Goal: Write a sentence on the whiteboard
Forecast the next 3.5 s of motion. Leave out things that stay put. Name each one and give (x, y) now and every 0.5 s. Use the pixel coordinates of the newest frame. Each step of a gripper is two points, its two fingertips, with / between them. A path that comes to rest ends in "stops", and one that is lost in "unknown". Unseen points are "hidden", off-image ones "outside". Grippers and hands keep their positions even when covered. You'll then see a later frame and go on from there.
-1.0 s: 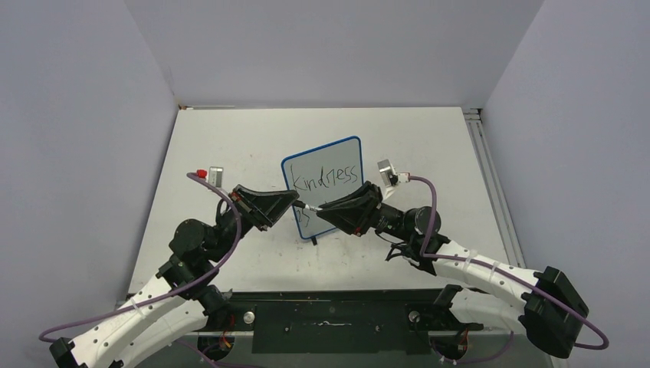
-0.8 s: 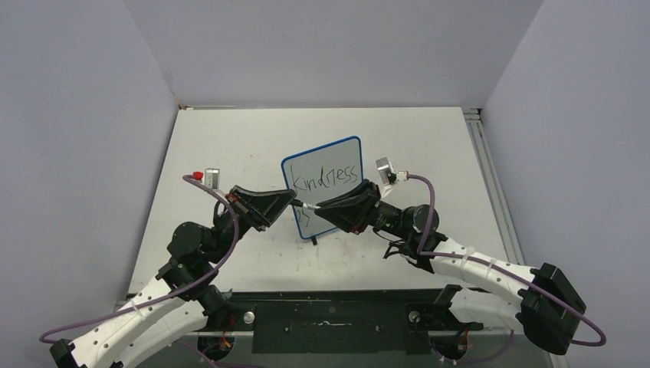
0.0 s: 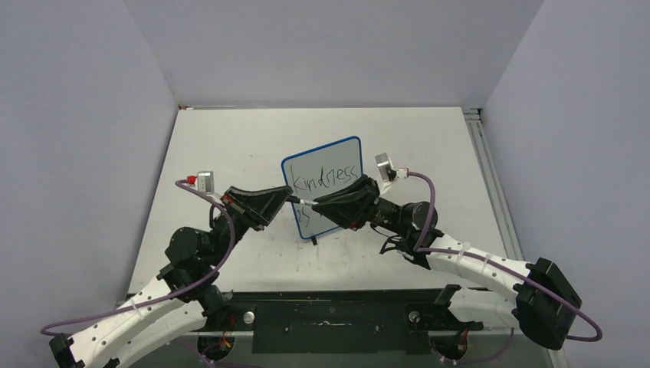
black-capped marker: (313, 203) (313, 201) (313, 197) (317, 201) (338, 234) (353, 251) stops
robot's left gripper: (293, 189)/(294, 190) (294, 187)/(294, 188) (294, 187)/(294, 188) (298, 198)/(303, 199) (274, 189)/(295, 194) (233, 184)/(260, 182) (201, 192)/(235, 186) (191, 191)/(225, 182)
robot's right gripper: (313, 205)/(313, 201) (313, 202)/(313, 199) (313, 196)/(313, 191) (313, 195)/(314, 192) (338, 237)/(341, 234) (343, 248)/(357, 243) (374, 211)/(403, 213) (400, 181)/(433, 183)

